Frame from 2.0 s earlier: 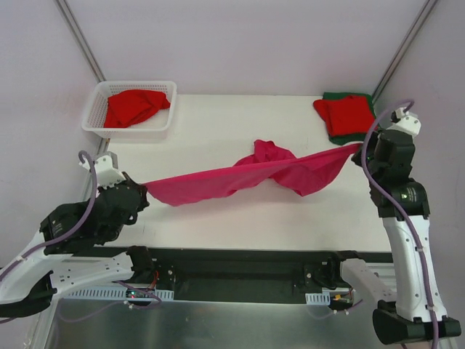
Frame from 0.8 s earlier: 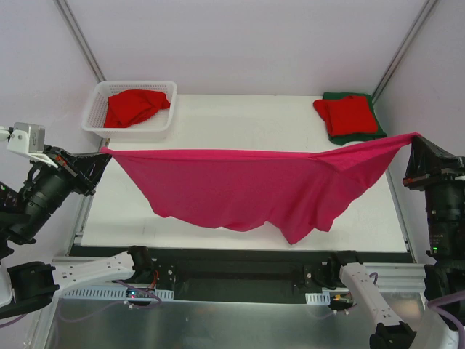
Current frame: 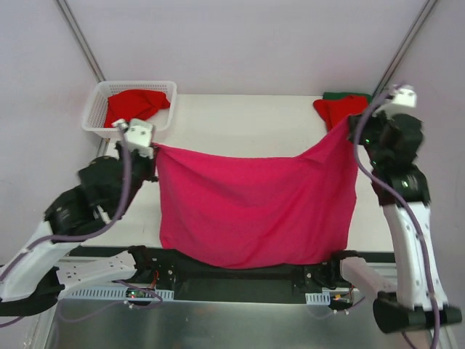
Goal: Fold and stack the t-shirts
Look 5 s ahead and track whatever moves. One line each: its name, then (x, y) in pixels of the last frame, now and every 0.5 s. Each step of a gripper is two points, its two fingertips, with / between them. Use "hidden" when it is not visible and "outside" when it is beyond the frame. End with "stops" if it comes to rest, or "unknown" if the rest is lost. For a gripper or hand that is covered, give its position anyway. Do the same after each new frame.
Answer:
pink t-shirt: (258, 204) (253, 186) (249, 169) (259, 182) (256, 200) (252, 201) (246, 193) (243, 185) (245, 180) (245, 169) (250, 156)
robot's left gripper: (156, 144)/(156, 144) (170, 127)/(170, 127) (170, 111)/(170, 111) (133, 140)/(133, 141) (177, 116)/(178, 116) (197, 136)/(198, 136) (172, 125)/(172, 125) (173, 130)/(173, 130) (175, 126)/(175, 126) (174, 124)/(174, 124) (139, 94)/(139, 94)
robot's right gripper: (352, 116)/(352, 116) (323, 124)/(323, 124) (336, 101)/(336, 101) (380, 120)/(380, 120) (335, 101)/(335, 101) (298, 131)/(298, 131) (311, 123)/(311, 123) (323, 115)/(323, 115) (319, 108)/(319, 108) (319, 108)/(319, 108) (380, 76)/(380, 76)

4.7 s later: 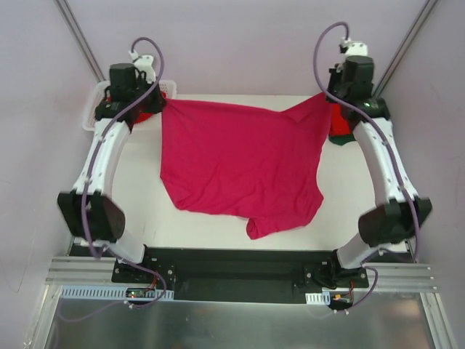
pink t-shirt: (245, 161) (256, 152) (255, 184) (246, 193) (250, 182) (249, 179) (249, 178) (249, 178) (249, 178) (250, 178) (251, 183)
robot's left gripper: (165, 102)/(165, 102) (121, 121)/(122, 121) (89, 134)/(90, 134) (158, 113)/(159, 113) (175, 119)/(175, 119) (173, 116)/(194, 121) (166, 116)/(189, 121) (190, 146)/(213, 153) (194, 179)/(217, 186) (198, 190)/(220, 197) (207, 201)/(228, 210)
robot's right gripper: (333, 89)/(333, 89) (409, 98)/(409, 98) (448, 114)/(448, 114) (339, 109)/(339, 109) (323, 111)/(323, 111) (313, 111)/(330, 112) (316, 114)/(336, 116) (302, 133)/(323, 135) (274, 177)/(293, 177) (268, 186)/(287, 187) (268, 186)/(288, 187)

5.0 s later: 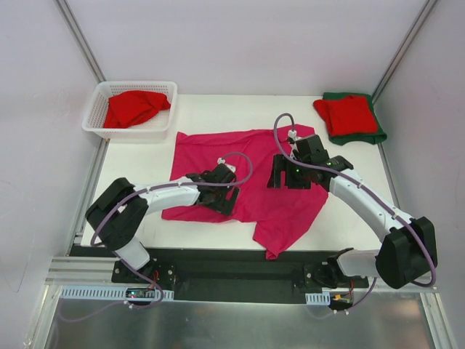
pink t-shirt: (251, 184) (250, 187) (249, 189) (248, 191) (248, 191) (248, 191) (248, 191) (248, 192) (255, 196) stops
robot's left gripper: (206, 203)/(228, 212) (192, 207)/(216, 216) (197, 195)/(222, 204) (197, 196)/(220, 205) (193, 197)/(217, 206) (193, 196)/(217, 204) (192, 195)/(217, 203) (189, 197)/(213, 204) (188, 198)/(212, 205) (195, 185)/(220, 193) (185, 175)/(209, 178)
robot's right gripper: (268, 186)/(288, 186) (267, 184)/(287, 185) (257, 181)/(275, 182) (255, 195)/(271, 197) (263, 203)/(281, 205) (263, 199)/(282, 200) (250, 194)/(267, 196) (252, 198)/(268, 199) (263, 209)/(282, 209) (260, 175)/(280, 174) (260, 188)/(279, 187)

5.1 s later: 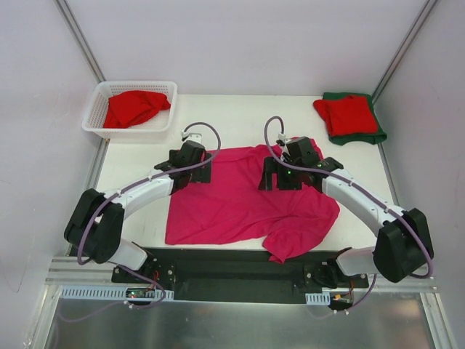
robot's left gripper: (183, 172)/(206, 175) (189, 173)/(210, 176) (191, 171)/(212, 174) (203, 166)/(203, 166) (202, 163)/(202, 163) (202, 158)/(202, 158) (200, 152)/(200, 152) (201, 140)/(201, 140) (199, 137)/(199, 137) (208, 167)/(213, 168) (219, 189)/(224, 189)
robot's right gripper: (259, 188)/(279, 188) (264, 200)/(264, 200) (263, 206)/(263, 206) (263, 207)/(263, 207) (263, 208)/(263, 208) (263, 209)/(263, 209) (262, 209)/(262, 209) (262, 209)/(262, 209) (261, 209)/(261, 209) (261, 202)/(261, 202) (260, 177)/(269, 175)

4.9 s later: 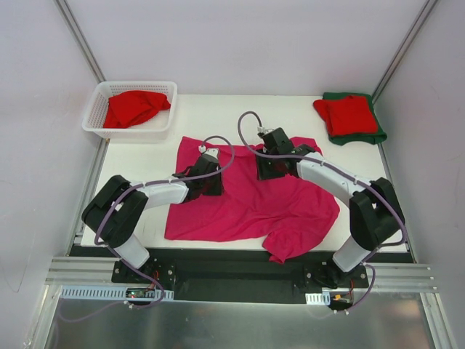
robot's left gripper: (218, 189)/(223, 189) (220, 189)/(224, 189) (212, 197)/(217, 197) (206, 201)/(211, 201) stops
robot's right gripper: (259, 177)/(268, 176) (279, 163)/(288, 163) (285, 157)/(294, 157) (289, 157)/(297, 158) (294, 150)/(306, 152) (306, 140)/(318, 143) (307, 144)/(318, 147) (304, 143)/(314, 146) (306, 144)/(311, 146) (307, 146)/(307, 146) (306, 145)/(306, 145)

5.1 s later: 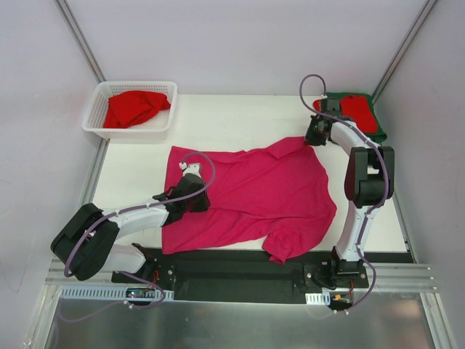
pink t-shirt: (249, 199) (249, 199) (249, 199) (248, 199) (249, 197) (249, 194) (240, 189) (233, 185) stops
robot's left gripper: (204, 203)/(208, 203) (204, 203)/(208, 203) (201, 204)/(206, 204) (202, 201)/(207, 201) (213, 191)/(217, 191) (205, 184)/(209, 184) (191, 172)/(196, 171) (181, 160)/(185, 158) (207, 154)/(212, 154) (229, 185)/(229, 185) (242, 171)/(242, 171)
robot's right gripper: (306, 143)/(306, 143) (301, 125)/(301, 125) (298, 113)/(315, 118) (283, 152)/(300, 156) (280, 175)/(299, 178) (279, 177)/(298, 180) (278, 181)/(298, 183) (280, 187)/(299, 189) (280, 191)/(300, 193) stops

